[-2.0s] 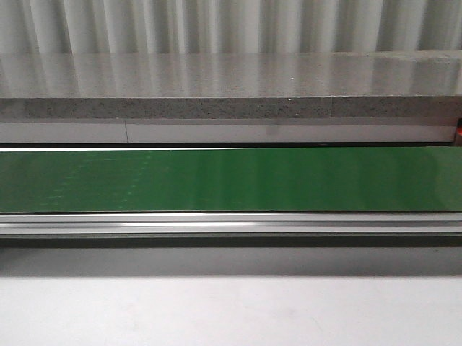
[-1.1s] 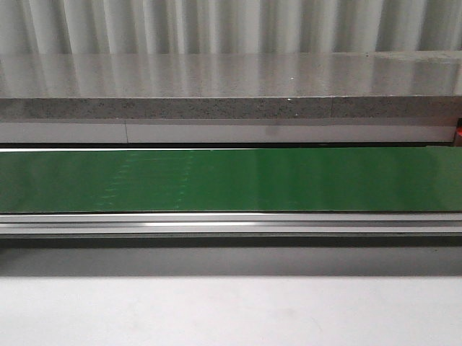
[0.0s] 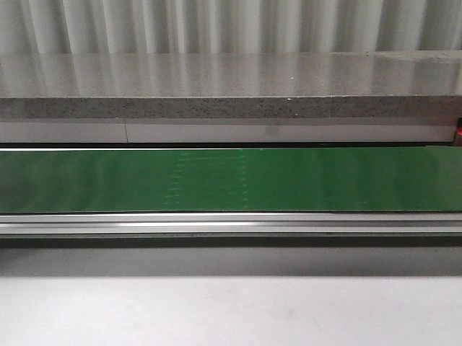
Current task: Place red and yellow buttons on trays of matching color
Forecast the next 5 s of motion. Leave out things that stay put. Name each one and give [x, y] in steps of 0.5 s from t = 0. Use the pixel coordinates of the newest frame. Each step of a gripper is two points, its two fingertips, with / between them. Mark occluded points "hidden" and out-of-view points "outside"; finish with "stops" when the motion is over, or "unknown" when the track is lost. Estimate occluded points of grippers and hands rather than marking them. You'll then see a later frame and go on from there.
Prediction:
yellow push button: hidden hidden hidden hidden [9, 157] [33, 155] [61, 153] [91, 153] [120, 153] [148, 152] [179, 152]

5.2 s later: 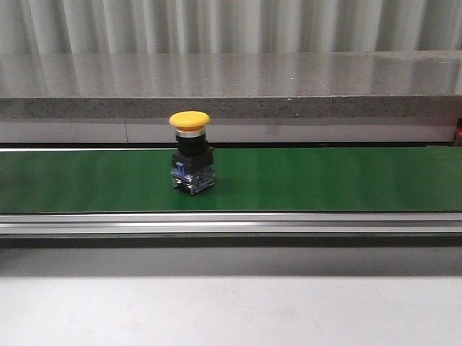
yellow push button: [192, 152] [223, 152] [253, 151] [282, 151] [311, 151] [341, 151] [372, 151] [405, 151] hidden hidden hidden
red push button: hidden hidden hidden [6, 152] [26, 150] [52, 149] [80, 149] [111, 148] [154, 148] [192, 148] [220, 148]

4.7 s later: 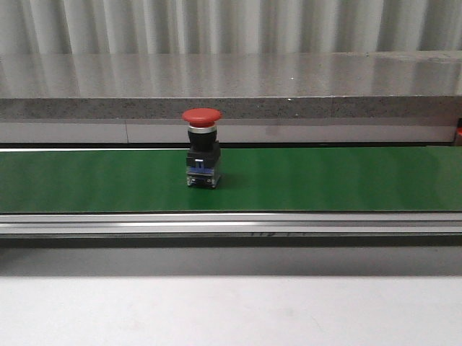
red push button: [203, 148] [231, 147] [259, 147] [289, 147] [319, 146] [349, 146] hidden hidden hidden hidden hidden
black gripper: outside outside outside outside [391, 107]/[461, 102] [354, 122]/[422, 118] outside outside outside outside outside

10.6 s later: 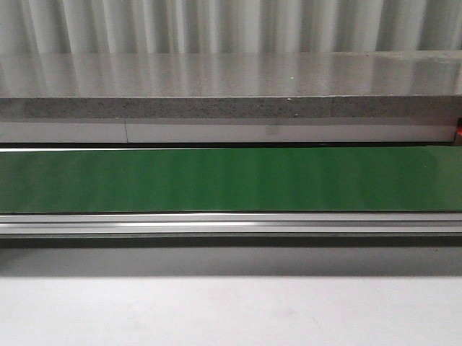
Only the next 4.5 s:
red push button: hidden hidden hidden hidden hidden hidden hidden [4, 154] [25, 152] [54, 152]

